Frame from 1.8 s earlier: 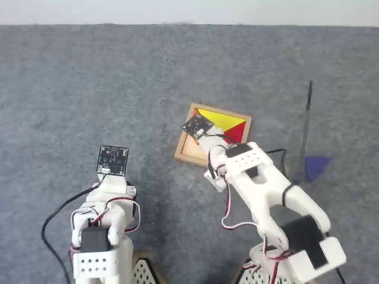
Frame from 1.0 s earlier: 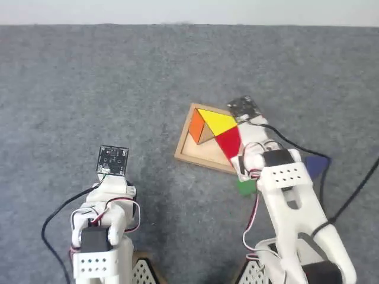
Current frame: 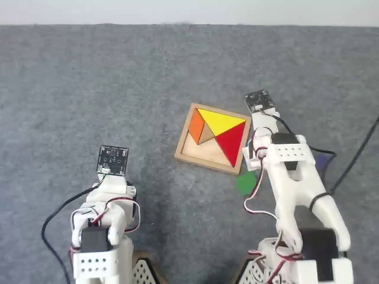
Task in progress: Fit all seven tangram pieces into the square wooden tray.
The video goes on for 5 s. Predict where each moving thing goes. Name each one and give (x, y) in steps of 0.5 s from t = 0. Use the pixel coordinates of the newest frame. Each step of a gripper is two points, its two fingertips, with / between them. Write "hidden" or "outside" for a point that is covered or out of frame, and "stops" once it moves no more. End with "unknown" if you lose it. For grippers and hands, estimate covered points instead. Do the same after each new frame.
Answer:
green square piece: (248, 184) (248, 184) hidden hidden hidden hidden (246, 189) (245, 191) hidden hidden hidden
right gripper: (262, 161)/(269, 159) (268, 164)/(277, 160) (259, 172)/(269, 167) (250, 181)/(261, 173) (240, 189)/(253, 180) (240, 183)/(253, 173) (239, 176)/(252, 166) (239, 184)/(254, 174) (240, 191)/(255, 179) (238, 186)/(253, 174) (235, 177)/(250, 166)

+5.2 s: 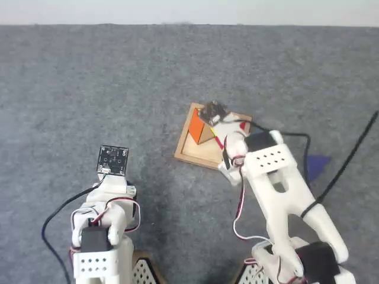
right gripper: (234, 174)/(249, 162) (219, 160)/(233, 147) (206, 158)/(218, 143) (206, 157)/(219, 143) (206, 154)/(220, 139) (208, 148)/(223, 136) (217, 151)/(229, 141) (220, 160)/(226, 154) (217, 156)/(223, 151) (239, 159)/(245, 155) (283, 162)/(290, 160)

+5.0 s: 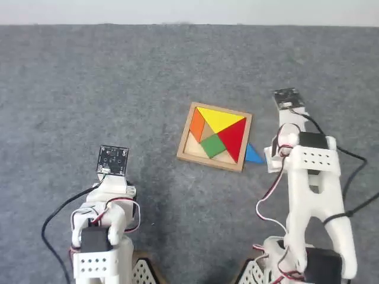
purple triangle piece: hidden hidden hidden hidden hidden (310, 162) (296, 153) stops
right gripper: (283, 162)/(290, 160) (293, 164)/(311, 165) (295, 161)/(317, 165) (297, 157)/(320, 165) (298, 157)/(320, 166) (300, 155)/(320, 163) (297, 145)/(316, 149) (296, 146)/(316, 147) (281, 144)/(302, 147) (280, 141)/(301, 150) (281, 143)/(301, 153)

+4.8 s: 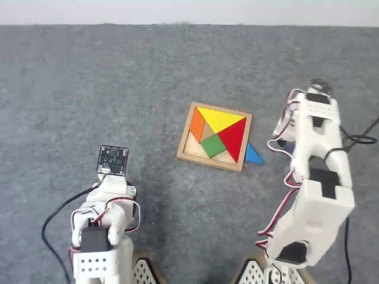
right gripper: (281, 143)/(301, 153) (280, 144)/(299, 153) (280, 144)/(298, 152) (271, 145)/(288, 150) (227, 146)/(244, 137) (222, 149)/(233, 137) (218, 152)/(222, 136) (205, 152)/(211, 137) (190, 151)/(203, 138) (186, 149)/(201, 137) (184, 148)/(200, 137)

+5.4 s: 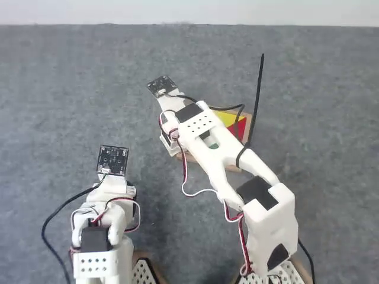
right gripper: (180, 148)/(196, 138) (184, 148)/(201, 140) (184, 148)/(201, 140) (183, 148)/(201, 138) (184, 148)/(202, 136) (193, 146)/(208, 135) (200, 146)/(215, 135) (206, 148)/(220, 137) (230, 157)/(245, 148) (253, 166)/(269, 158) (246, 166)/(261, 156)

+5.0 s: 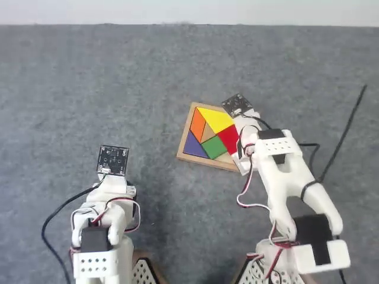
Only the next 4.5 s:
right gripper: (246, 166)/(261, 156) (246, 165)/(262, 155) (246, 163)/(262, 154) (250, 161)/(266, 155) (262, 158)/(278, 160) (257, 157)/(274, 157) (248, 155)/(265, 152) (251, 158)/(269, 156) (254, 159)/(268, 157) (253, 152)/(267, 149)

